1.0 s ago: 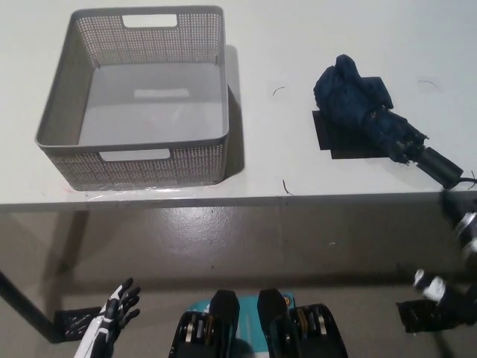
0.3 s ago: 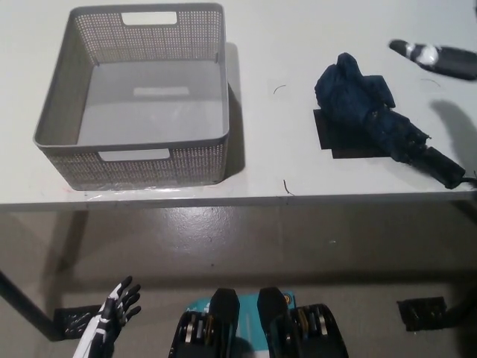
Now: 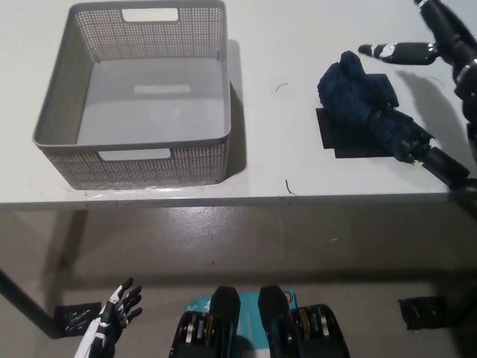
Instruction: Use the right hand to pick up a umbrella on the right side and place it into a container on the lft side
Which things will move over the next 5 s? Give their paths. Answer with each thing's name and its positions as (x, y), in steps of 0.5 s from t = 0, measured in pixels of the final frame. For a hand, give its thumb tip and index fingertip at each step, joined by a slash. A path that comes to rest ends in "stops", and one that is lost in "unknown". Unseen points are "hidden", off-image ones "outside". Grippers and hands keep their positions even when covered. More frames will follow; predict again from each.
navy folded umbrella: (380, 116) (379, 116) (376, 118) (383, 125) (389, 122) (363, 90) (218, 19) (60, 15) (94, 61) (111, 81) (112, 81)
left robot hand: (111, 302)/(132, 278) (109, 307)/(132, 282) (111, 303)/(135, 279) (110, 299)/(134, 275) (108, 300)/(132, 276) (109, 300)/(132, 276) (110, 303)/(134, 280) (117, 311)/(141, 287) (122, 305)/(147, 282) (127, 302)/(152, 280) (129, 303)/(155, 282)
right robot hand: (359, 49)/(410, 0) (354, 90)/(383, 38) (329, 126)/(361, 77) (348, 139)/(365, 94) (361, 129)/(370, 97) (330, 93)/(342, 67) (182, 18)/(192, 0) (14, 17)/(26, 1) (81, 75)/(84, 9) (119, 86)/(129, 8) (146, 73)/(180, 1)

